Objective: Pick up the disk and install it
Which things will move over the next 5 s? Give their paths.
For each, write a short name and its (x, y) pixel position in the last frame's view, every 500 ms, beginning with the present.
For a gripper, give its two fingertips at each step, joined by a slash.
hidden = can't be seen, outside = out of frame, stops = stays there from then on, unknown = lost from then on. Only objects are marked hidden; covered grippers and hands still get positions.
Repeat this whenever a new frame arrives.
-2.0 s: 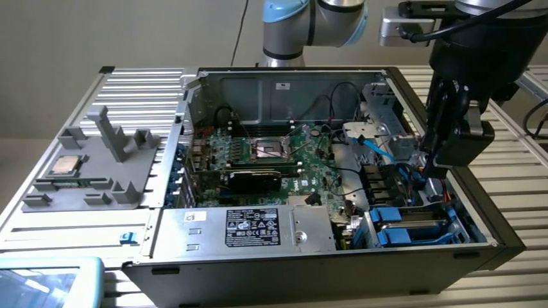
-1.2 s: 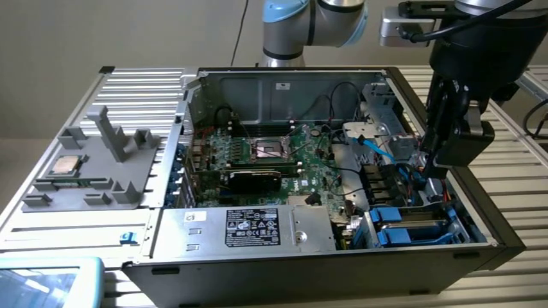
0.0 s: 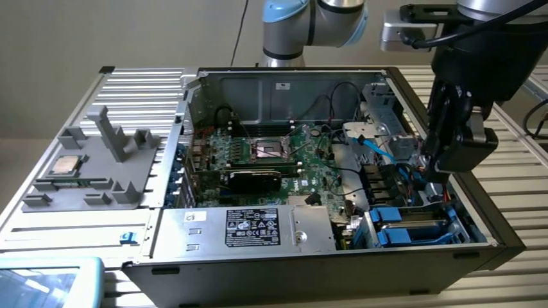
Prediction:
gripper: (431, 153)/(436, 177) (432, 158)/(437, 182) (431, 158)/(438, 183) (433, 163)/(441, 190) (438, 177)/(447, 206) (437, 184)/(446, 213) (434, 185)/(445, 214) (432, 184)/(445, 214) (434, 185)/(448, 214) (439, 185)/(455, 214) (436, 186)/(454, 215)

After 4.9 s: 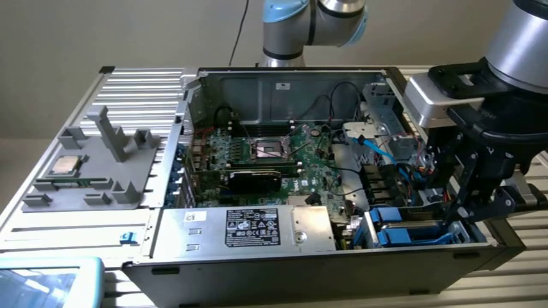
gripper: (437, 186)/(454, 214) (434, 187)/(453, 215) (435, 187)/(455, 215) (431, 187)/(451, 215) (428, 189)/(449, 216) stops

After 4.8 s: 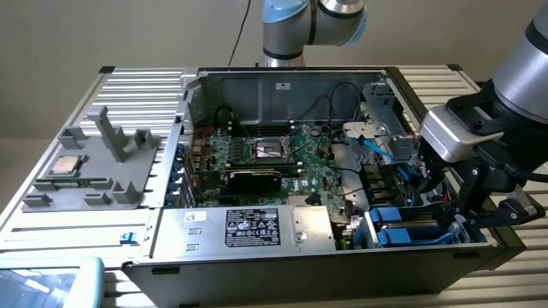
gripper: (427, 190)/(448, 217) (425, 190)/(446, 217) (427, 195)/(442, 215) (429, 197)/(441, 214) (429, 198)/(442, 215) (430, 202)/(437, 211) (431, 204)/(434, 209) (433, 203)/(436, 207) (435, 198)/(438, 202) (433, 196)/(436, 200) (430, 196)/(433, 200)

